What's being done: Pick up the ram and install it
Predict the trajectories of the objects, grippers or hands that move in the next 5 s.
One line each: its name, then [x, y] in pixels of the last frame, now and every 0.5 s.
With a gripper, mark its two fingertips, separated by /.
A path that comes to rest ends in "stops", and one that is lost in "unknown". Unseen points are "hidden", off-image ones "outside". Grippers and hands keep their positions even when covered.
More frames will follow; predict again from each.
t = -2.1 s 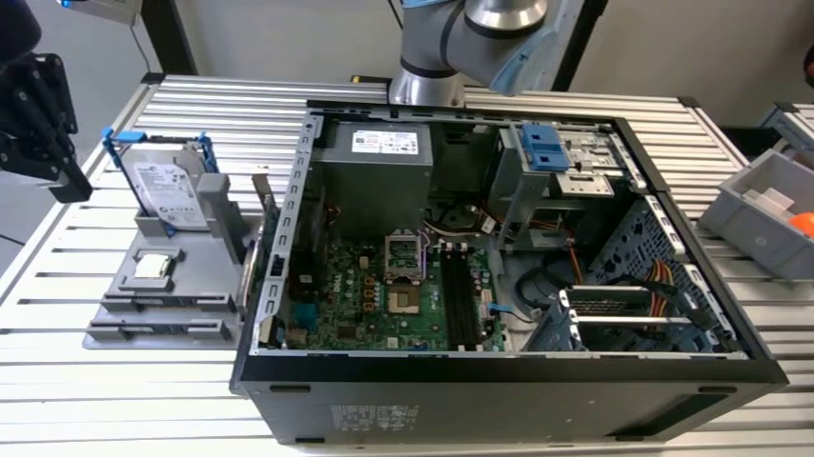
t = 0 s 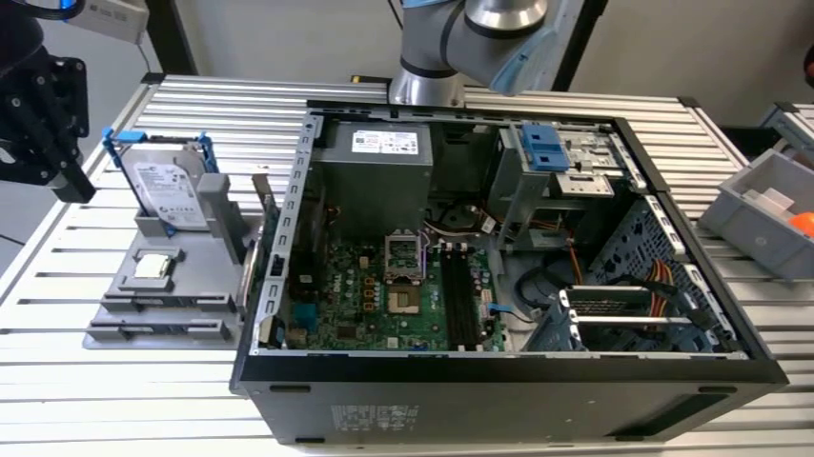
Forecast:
gripper: [80, 196]/[80, 196] [80, 196]/[80, 196] [98, 150]/[42, 225] [98, 150]/[42, 225] [98, 150]/[42, 225] [99, 150]/[42, 226] [100, 152]/[43, 227] [101, 154]/[45, 229] [102, 156]/[47, 232] stops

